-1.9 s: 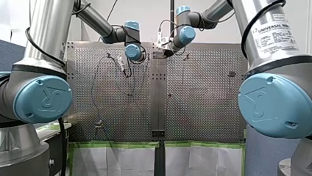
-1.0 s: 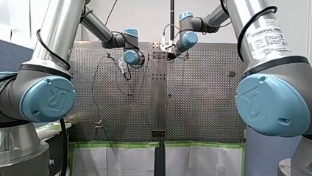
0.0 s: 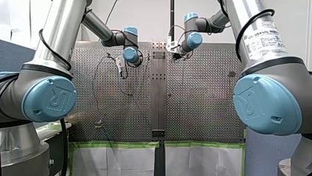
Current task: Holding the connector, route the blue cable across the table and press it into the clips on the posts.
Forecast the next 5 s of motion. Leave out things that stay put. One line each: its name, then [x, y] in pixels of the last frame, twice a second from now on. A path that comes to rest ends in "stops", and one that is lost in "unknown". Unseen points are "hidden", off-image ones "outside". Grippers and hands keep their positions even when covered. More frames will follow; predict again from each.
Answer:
robot's left gripper: [139, 60] [139, 63] [142, 57] [149, 49] [158, 50] [159, 54] [160, 46] [160, 51] [158, 48] [159, 50] [158, 55]

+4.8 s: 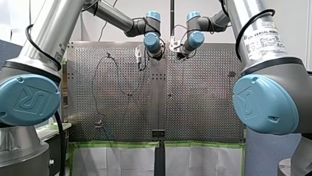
robot's left gripper: [160, 55] [158, 55] [160, 55] [160, 55] [159, 56] [160, 62] [160, 70] [160, 77] [159, 87] [164, 93] [161, 95]
robot's right gripper: [179, 56] [178, 56] [178, 56] [178, 56] [177, 56] [177, 58] [179, 66] [180, 73] [182, 81] [182, 93] [185, 100]

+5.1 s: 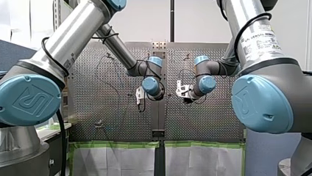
robot's left gripper: [161, 95] [159, 96] [161, 95] [161, 94] [163, 95] [162, 97] [160, 94] [161, 96] [164, 94] [174, 91] [180, 90]
robot's right gripper: [186, 100] [188, 96] [192, 94] [194, 94] [196, 93] [198, 95] [198, 91] [198, 91] [201, 88] [201, 86] [201, 84]

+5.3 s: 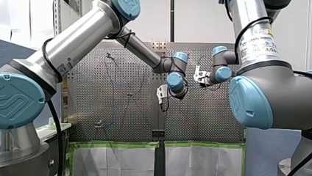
blue cable: [131, 88] [131, 88] [131, 88] [131, 88] [131, 88] [131, 88] [132, 88] [133, 86] [135, 84] [136, 83] [137, 82]
robot's left gripper: [182, 94] [184, 86] [185, 90] [185, 93] [186, 99] [189, 93] [184, 96] [183, 86] [183, 79] [182, 69] [180, 64]
robot's right gripper: [202, 84] [202, 84] [202, 84] [202, 84] [202, 84] [202, 84] [202, 82] [202, 68] [201, 57] [201, 57] [201, 54]

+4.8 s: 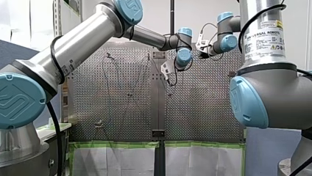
robot's left gripper: [180, 66] [180, 61] [181, 60] [182, 61] [180, 62] [178, 60] [181, 61] [181, 64] [183, 62] [190, 51] [189, 42]
robot's right gripper: [201, 55] [200, 54] [200, 51] [201, 54] [202, 56] [207, 55] stops

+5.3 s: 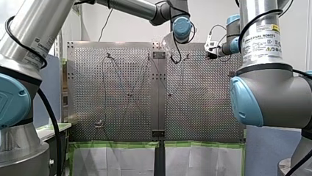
robot's left gripper: [184, 37] [179, 27] [170, 18] [167, 25] [166, 38] [164, 44] [162, 48] [160, 72] [142, 87] [133, 94] [133, 94]

